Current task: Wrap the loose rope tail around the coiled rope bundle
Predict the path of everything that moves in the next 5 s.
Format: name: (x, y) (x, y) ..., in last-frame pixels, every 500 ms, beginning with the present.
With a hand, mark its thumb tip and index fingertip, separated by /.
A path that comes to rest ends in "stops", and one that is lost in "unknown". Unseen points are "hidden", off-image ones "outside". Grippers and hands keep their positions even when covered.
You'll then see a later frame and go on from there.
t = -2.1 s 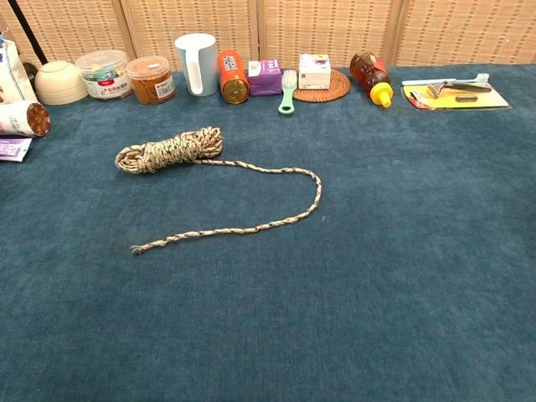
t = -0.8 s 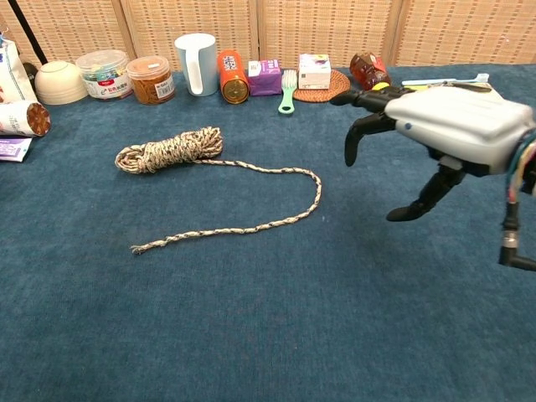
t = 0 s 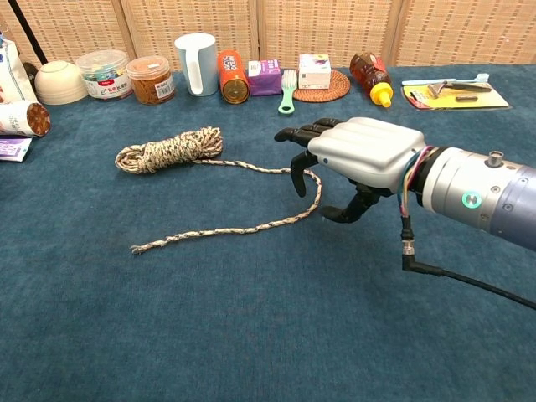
left robot hand: outside outside outside outside outside outside outside outside outside (94, 157)/(121, 75) (130, 170)/(157, 95)
right robot hand: (321, 211)/(302, 195) (305, 216)/(293, 205) (300, 219)/(290, 208) (303, 217)/(299, 211) (303, 218)/(300, 213) (305, 218)/(303, 214) (310, 214)/(309, 208) (322, 197)/(321, 191) (338, 177)/(338, 171) (355, 166)/(356, 160) (364, 162)/(365, 157)

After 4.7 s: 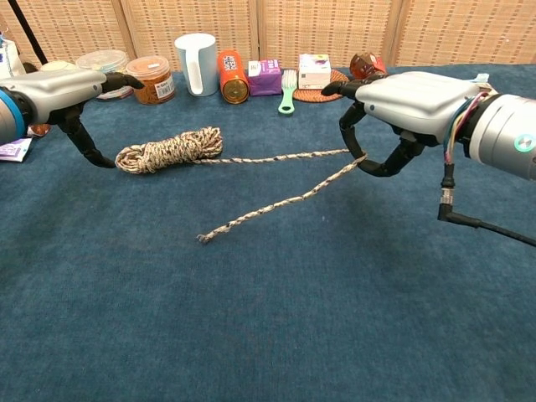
coiled beige rope with loose tail: (195, 155) (197, 154) (199, 154) (212, 146) (233, 139) (248, 143) (250, 147) (249, 154) (253, 162) (263, 163) (261, 143)
left robot hand: (114, 165)/(143, 86) (141, 173)/(166, 101) (159, 174)/(178, 121) (173, 159)/(187, 126) (201, 151)/(217, 117) (217, 156)/(236, 124) (225, 165)/(246, 136) (225, 173)/(247, 146) (230, 180)/(253, 153) (237, 180)/(263, 152) (231, 161)/(256, 128)
right robot hand: (359, 163)/(360, 157) (367, 162)/(367, 156) (373, 160)/(374, 154) (372, 154)/(373, 148) (352, 137)/(352, 129) (313, 95)/(313, 86) (265, 36)/(266, 25) outside outside outside (309, 5)/(311, 0)

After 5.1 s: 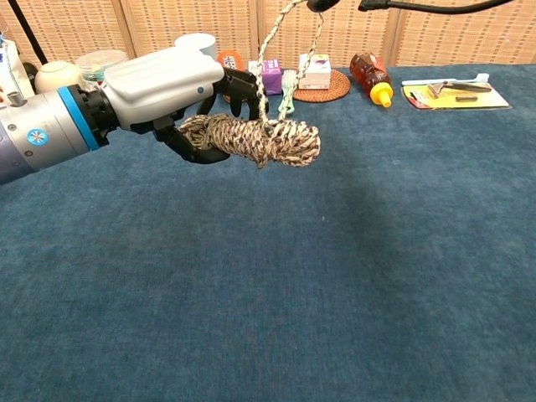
coiled beige rope with loose tail: (260, 137) (264, 107) (278, 73) (286, 54) (285, 53) (281, 60) (282, 79) (283, 87) (287, 88) (296, 100) (295, 110)
left robot hand: (229, 155)/(254, 120) (233, 132)/(257, 89) (247, 101)/(269, 53) (257, 81)/(275, 33) (262, 77)/(276, 29) (261, 84)/(275, 43) (264, 101)/(277, 60) (268, 113)/(280, 71) (268, 117)/(283, 74) (271, 121)/(296, 81) (267, 128)/(294, 88)
right robot hand: (309, 5)/(311, 0) (324, 38)/(325, 29) (336, 70)/(333, 60) (337, 98)/(339, 90) (340, 121)/(344, 113) (334, 116)/(337, 105) (308, 94)/(310, 81) (276, 67)/(279, 52) (259, 56)/(263, 41) (265, 35)/(268, 22) (296, 2)/(299, 0)

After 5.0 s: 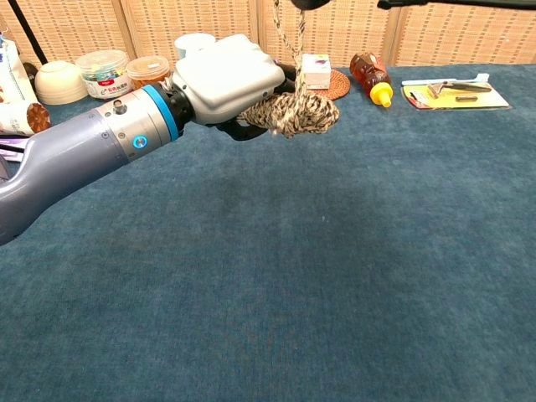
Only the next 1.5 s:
coiled beige rope with loose tail: (296, 111) (285, 103) (285, 73) (280, 40)
left robot hand: (267, 128)/(295, 89) (260, 125)/(286, 82) (263, 103)/(284, 50) (262, 73)/(277, 15)
right robot hand: (294, 1)/(296, 0) (332, 16)/(336, 6) (345, 57)/(339, 39) (377, 96)/(364, 51)

